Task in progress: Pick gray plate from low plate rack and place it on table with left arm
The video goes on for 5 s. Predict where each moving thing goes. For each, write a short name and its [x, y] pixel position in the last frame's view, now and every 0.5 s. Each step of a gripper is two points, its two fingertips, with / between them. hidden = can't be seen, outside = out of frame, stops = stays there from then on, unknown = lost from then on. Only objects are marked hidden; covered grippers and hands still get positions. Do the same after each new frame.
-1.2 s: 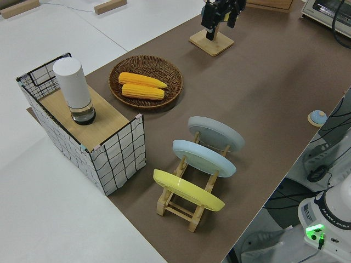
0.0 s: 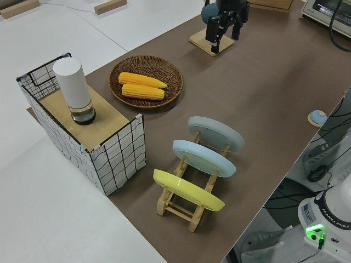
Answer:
gray plate: [216, 134] [216, 134] [216, 134] [216, 134] [216, 134] [216, 134] [216, 134] [216, 134] [216, 133] [227, 117] [239, 98]
black robot gripper: [215, 53]/[235, 39] [219, 67]/[234, 53] [222, 82]/[233, 66] [223, 97]/[230, 81] [216, 115]/[222, 99] [210, 129]/[217, 115] [210, 136]/[214, 129] [211, 135]/[214, 130] [212, 133]/[214, 130] [221, 117]/[223, 113] [233, 98]/[234, 94]

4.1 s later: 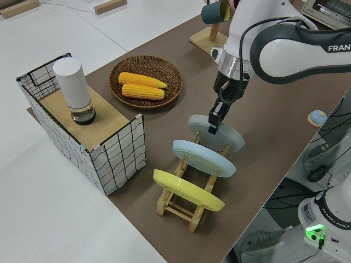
gray plate: [216, 133] [228, 114] [240, 96] [252, 78] [255, 80] [257, 83] [254, 93] [251, 103] [250, 107] [250, 109] [249, 111]
black robot gripper: [212, 133]/[214, 130] [223, 114]/[225, 111] [234, 95]/[236, 92] [245, 77]/[247, 74] [249, 79]/[251, 76] [252, 83]/[254, 79] [247, 95]/[249, 90] [242, 106]/[244, 101] [235, 101]/[242, 92] [228, 91]/[240, 78] [220, 81]/[238, 64]

